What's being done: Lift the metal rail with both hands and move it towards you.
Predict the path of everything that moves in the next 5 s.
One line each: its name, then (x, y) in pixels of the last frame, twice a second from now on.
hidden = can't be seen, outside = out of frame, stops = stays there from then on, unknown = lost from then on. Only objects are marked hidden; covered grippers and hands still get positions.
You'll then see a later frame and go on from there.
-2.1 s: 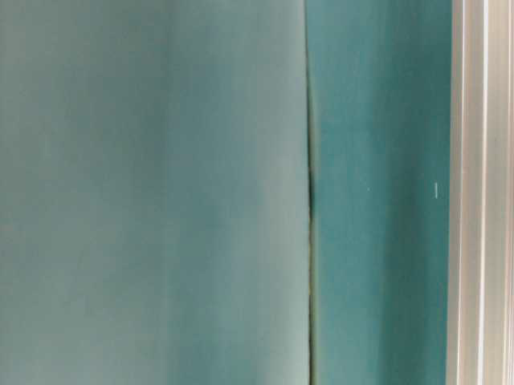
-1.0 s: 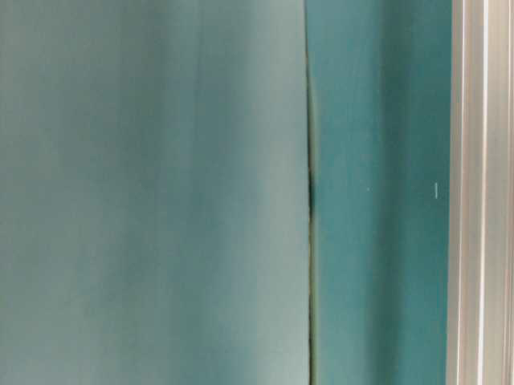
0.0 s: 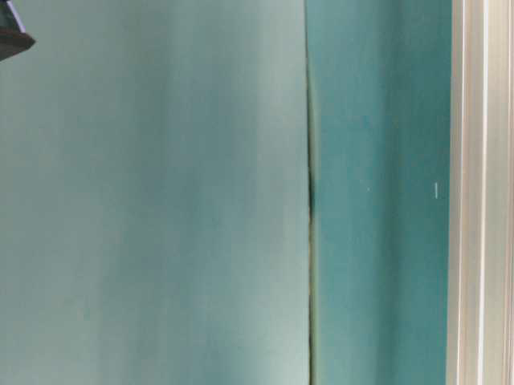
silver metal rail: (482, 194) (482, 194) (482, 194) (482, 194) (482, 194) (482, 194) (482, 194) (482, 194) (480, 194) (425, 193) (278, 191)

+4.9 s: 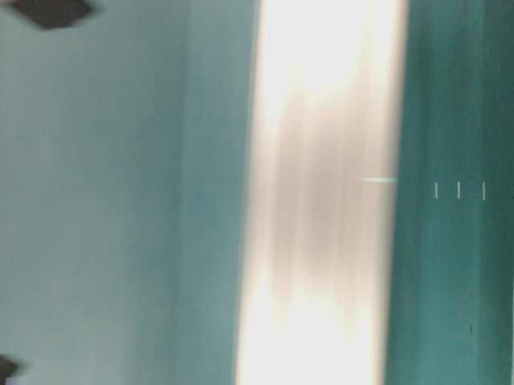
silver metal rail: (320, 191) (124, 192) (4, 192) hidden hidden (106, 196) (235, 195) (363, 193) (447, 192) (456, 192) (457, 192)

